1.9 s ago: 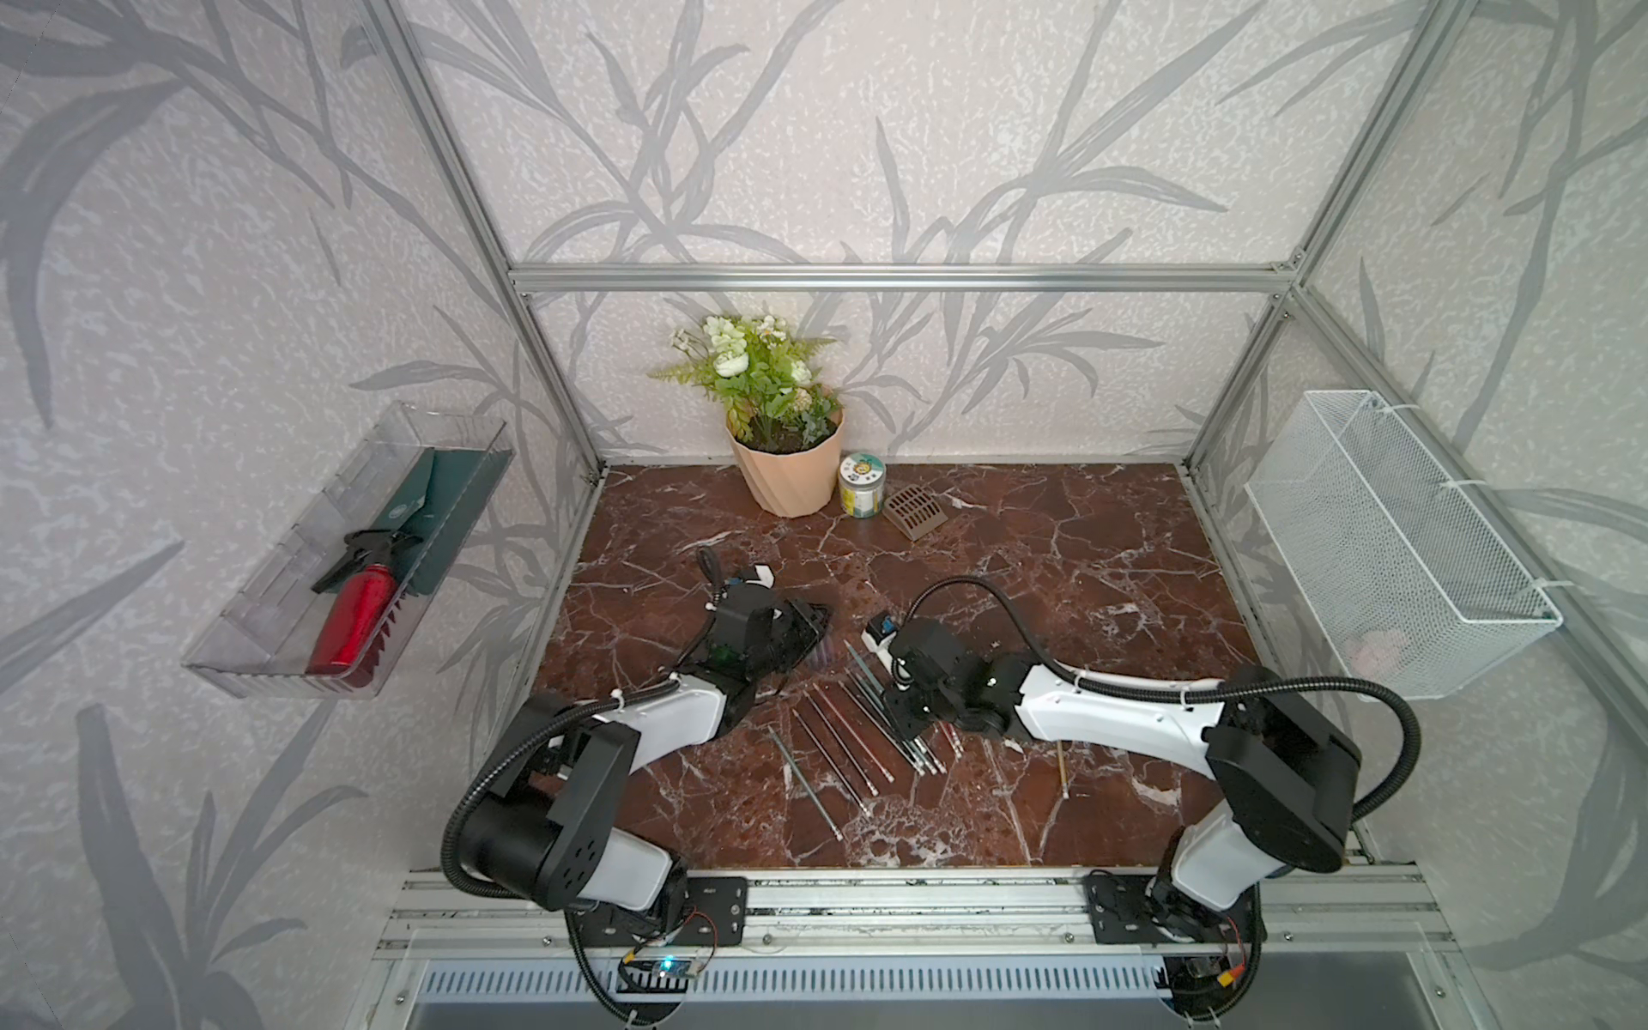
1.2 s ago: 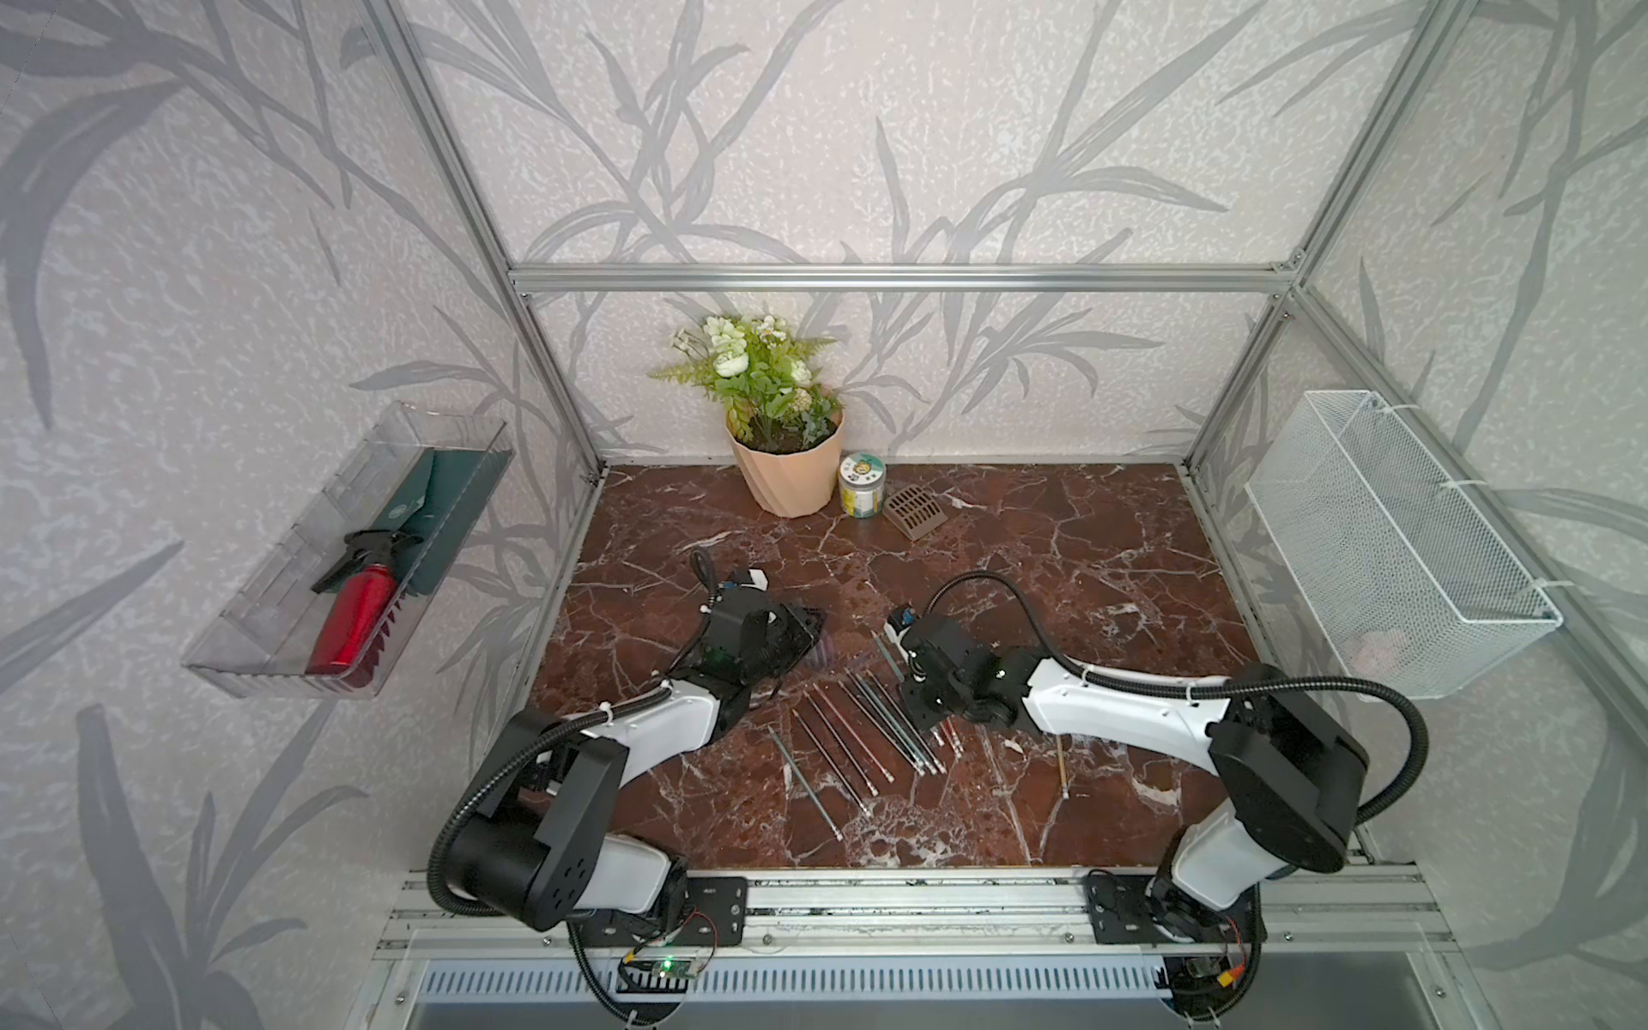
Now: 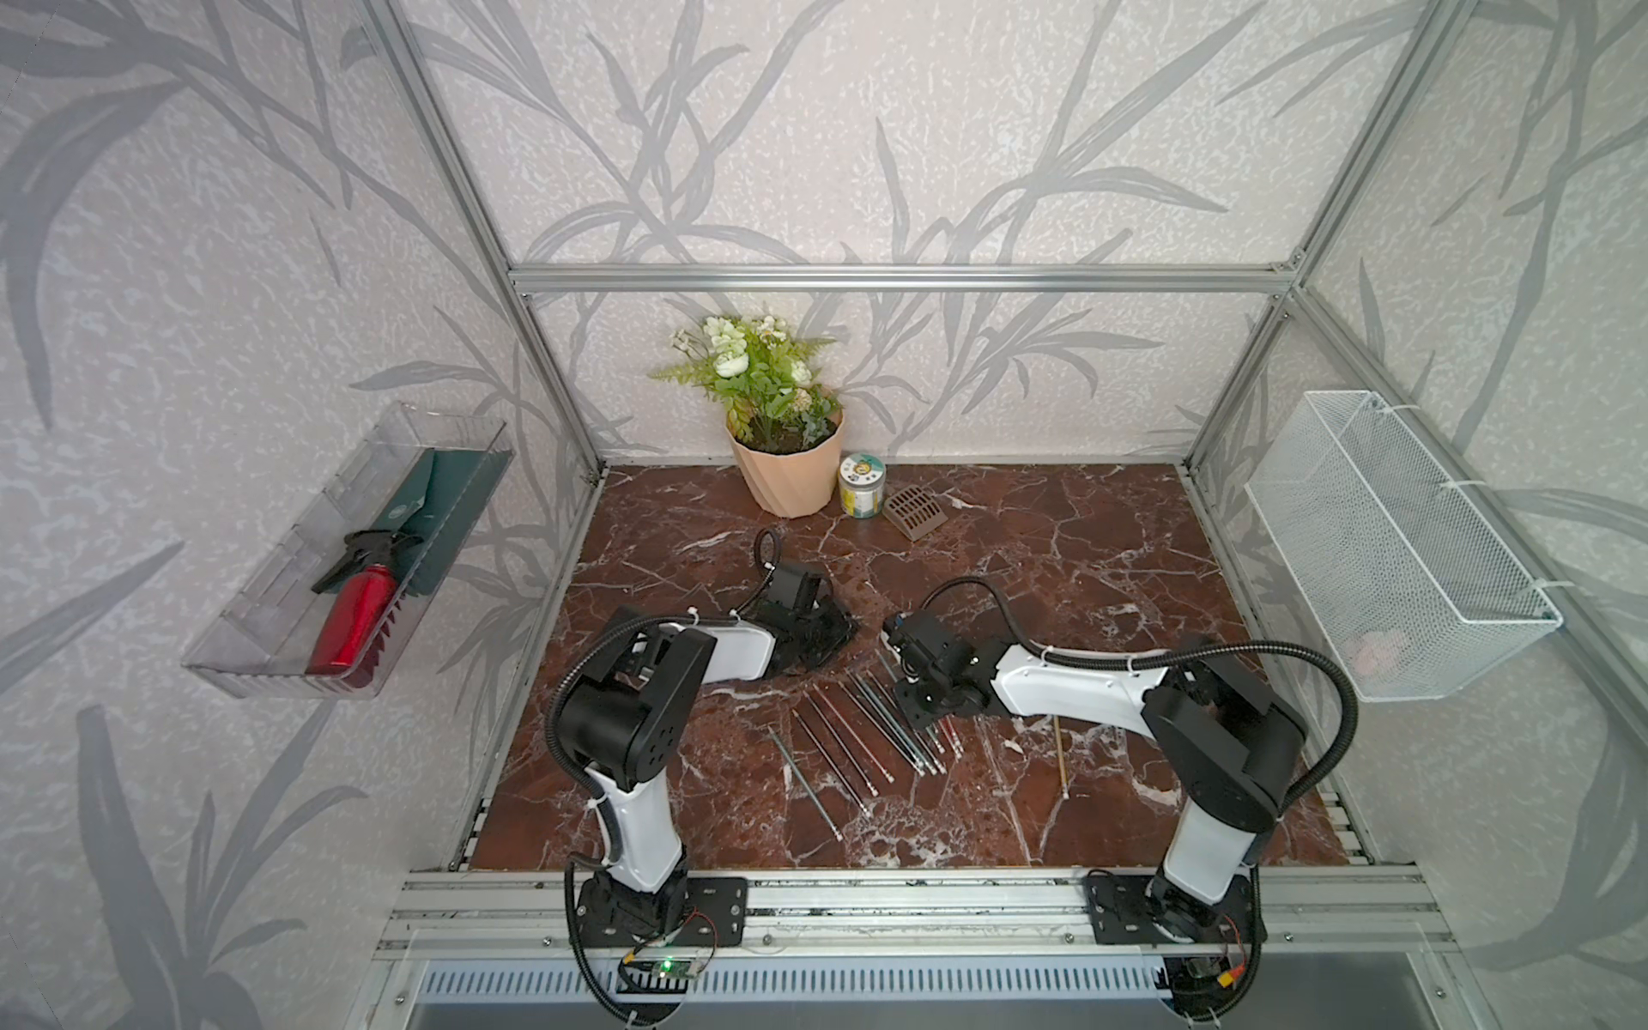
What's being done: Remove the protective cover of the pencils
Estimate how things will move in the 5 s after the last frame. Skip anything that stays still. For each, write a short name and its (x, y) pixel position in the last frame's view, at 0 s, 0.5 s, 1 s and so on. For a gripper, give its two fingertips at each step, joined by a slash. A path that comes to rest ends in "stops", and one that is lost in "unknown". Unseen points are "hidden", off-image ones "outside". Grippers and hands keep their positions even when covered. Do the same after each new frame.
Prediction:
robot's left gripper: (857, 631)/(859, 627) (863, 630)/(866, 627) (864, 626)/(869, 621) (863, 625)/(870, 619) (860, 629)/(868, 622) (851, 642)/(860, 634) (852, 654)/(865, 643) (857, 658)/(873, 645) stops

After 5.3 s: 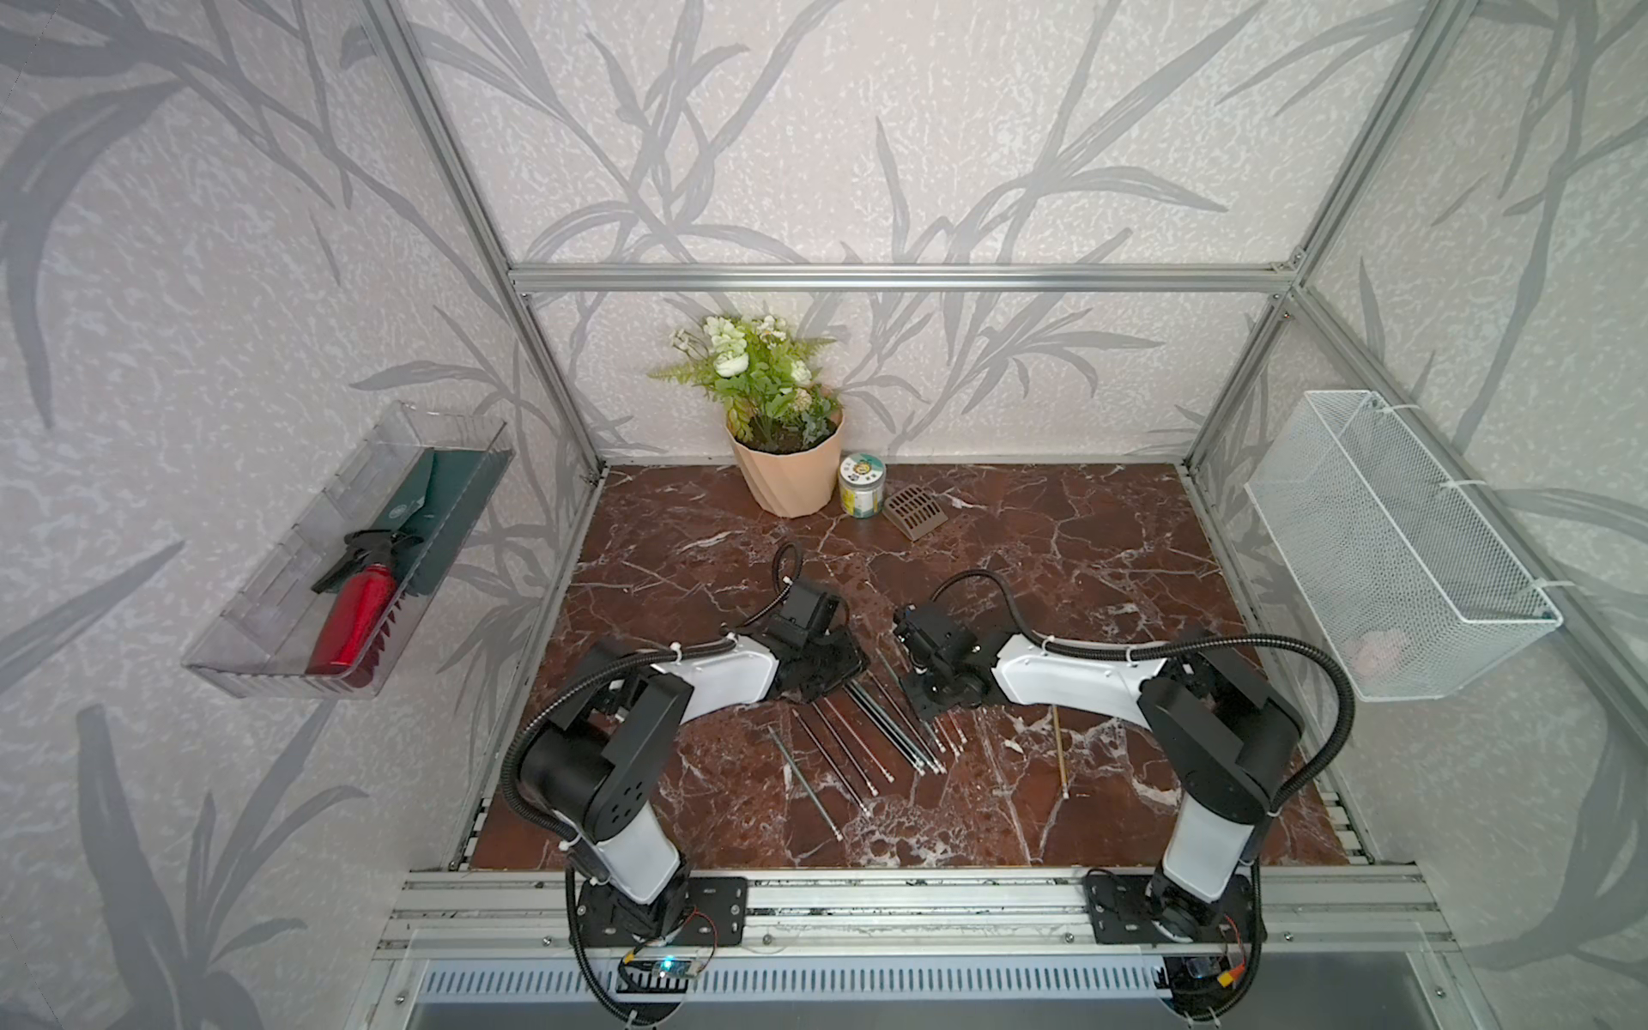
robot's left gripper: (855, 673)/(871, 661) (843, 667)/(859, 656) (858, 636)/(874, 625) (871, 636)/(887, 625) (879, 644)/(891, 635) (884, 639)/(887, 637) (879, 636)/(882, 633) (859, 605)/(862, 601) (851, 592)/(854, 589) (853, 595)/(856, 592) (857, 609)/(860, 606)

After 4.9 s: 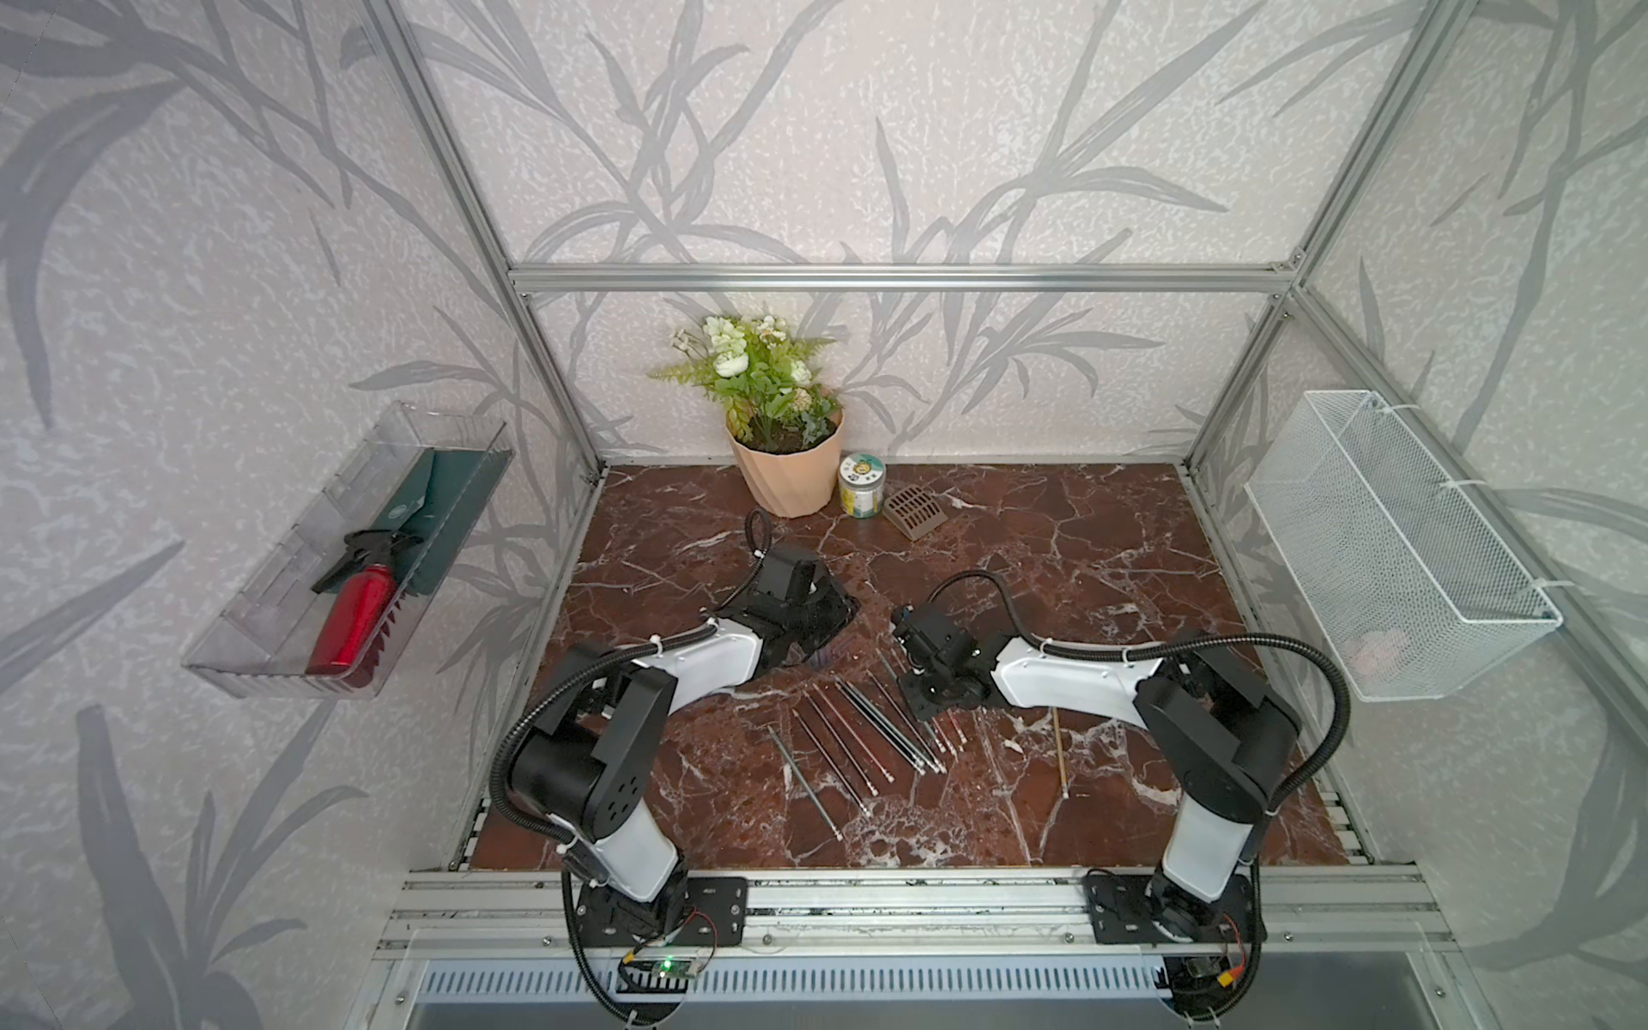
robot's left gripper: (856, 608)/(859, 604) (869, 615)/(872, 612) (881, 620)/(885, 617) (883, 619)/(887, 617) (879, 626)/(883, 623) (878, 628)/(884, 624) (877, 628)/(885, 622) (870, 632)/(884, 623) (868, 628)/(882, 618) (882, 616)/(896, 605) (881, 622)/(896, 610)
robot's right gripper: (914, 691)/(916, 690) (913, 692)/(917, 689) (910, 693)/(919, 688) (920, 685)/(934, 679) (932, 683)/(947, 676) (933, 691)/(948, 685) (932, 687)/(941, 683) stops

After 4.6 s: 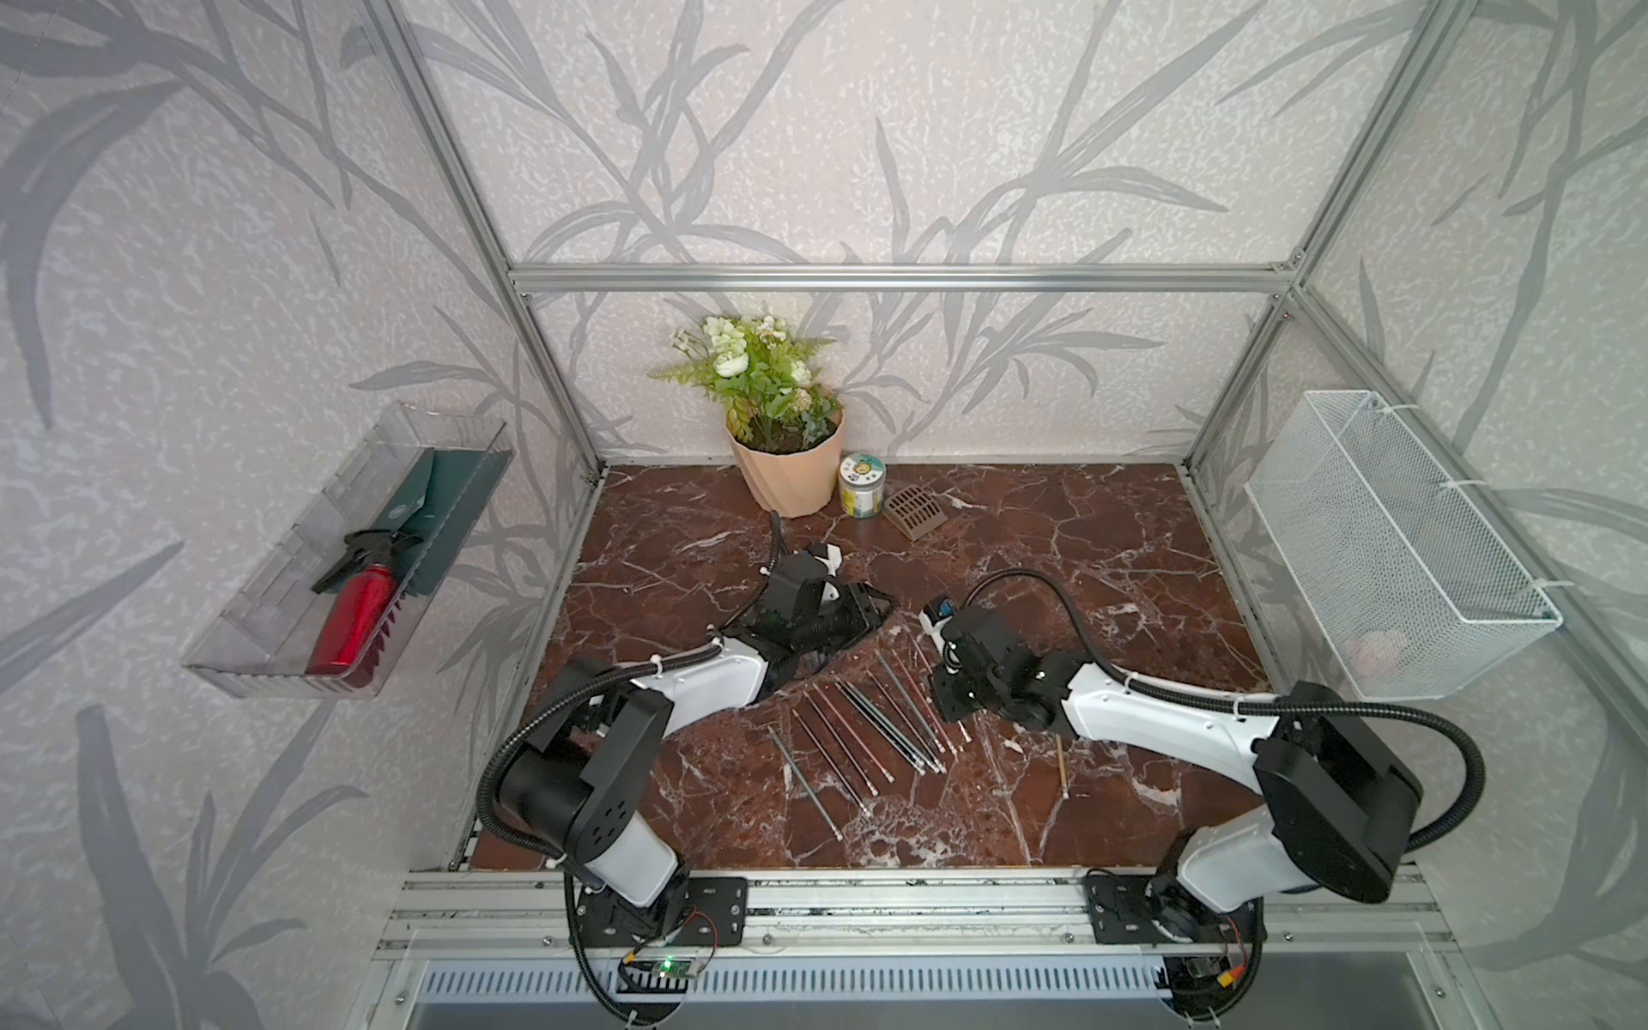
robot's left gripper: (883, 613)/(897, 602) (881, 621)/(896, 610) (887, 625)/(902, 614) (891, 623)/(899, 618) (890, 619)/(893, 617) (879, 606)/(881, 604) (863, 586)/(865, 583) (857, 590)/(860, 587) (857, 590)/(859, 587) (871, 601)/(874, 599) (901, 612)/(904, 610)

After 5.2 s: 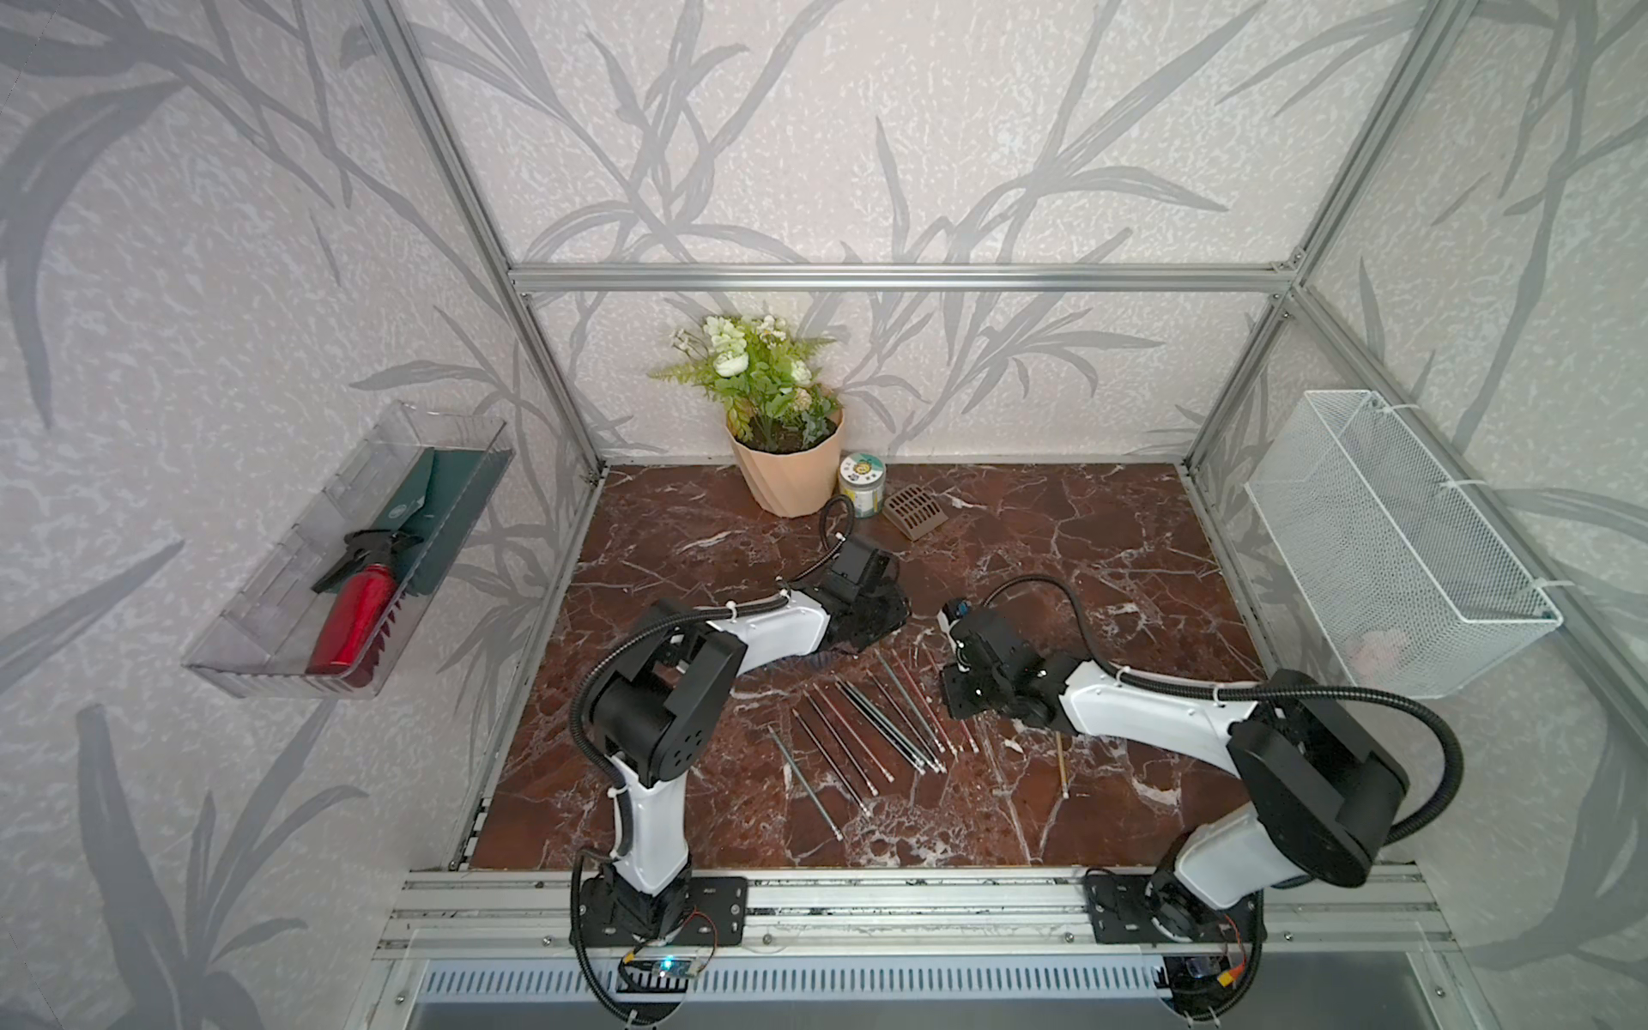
yellow pencil: (1058, 739) (1058, 739) (1058, 739) (1061, 739) (1061, 739) (1051, 736) (1037, 736) (1011, 734) (998, 717) (1022, 702) (1058, 699)
robot's left gripper: (903, 614)/(906, 612) (896, 621)/(900, 619) (894, 624)/(898, 622) (891, 626)/(897, 623) (890, 626)/(899, 621) (884, 632)/(894, 627) (859, 620)/(869, 614) (858, 618)/(871, 609) (877, 614)/(890, 605) (895, 632)/(910, 622) (896, 628)/(909, 619)
robot's right gripper: (941, 683)/(952, 680) (1013, 672)/(1032, 674) (1071, 692)/(1094, 702) (1053, 724)/(1075, 732) (1046, 722)/(1060, 727) (1042, 721)/(1047, 722) (1034, 724)/(1037, 724) (1001, 717)/(1003, 717) (983, 708)/(984, 707) (968, 693)/(968, 693) (1070, 690)/(1107, 708)

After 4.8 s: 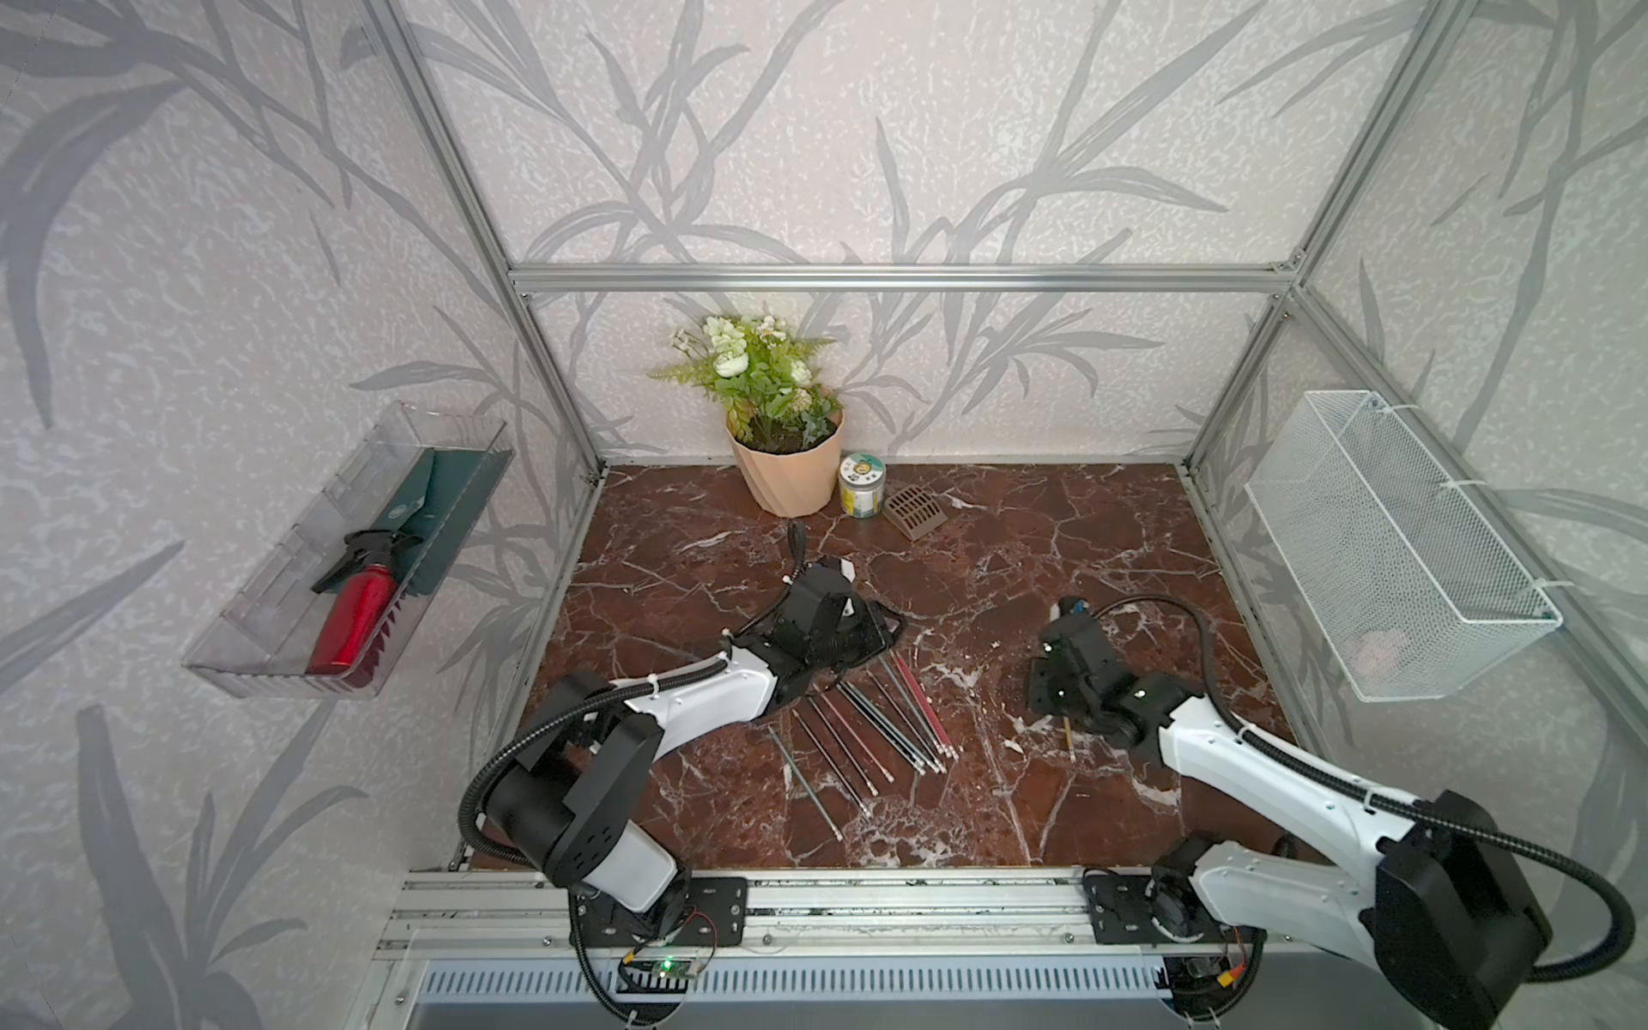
yellow pencil: (1061, 700) (1052, 697) (1044, 693) (1033, 690) (1023, 690) (1013, 692) (996, 700) (972, 709) (950, 710) stops
robot's right gripper: (1025, 675)/(1052, 679) (1065, 687)/(1095, 705) (1036, 673)/(1060, 683) (1025, 687)/(1041, 689) (1016, 683)/(1022, 683) (1012, 681)/(1015, 681) (988, 692)/(992, 692) (959, 695)/(961, 694) (936, 697)/(938, 696) (928, 697)/(930, 696) (918, 700)/(932, 693)

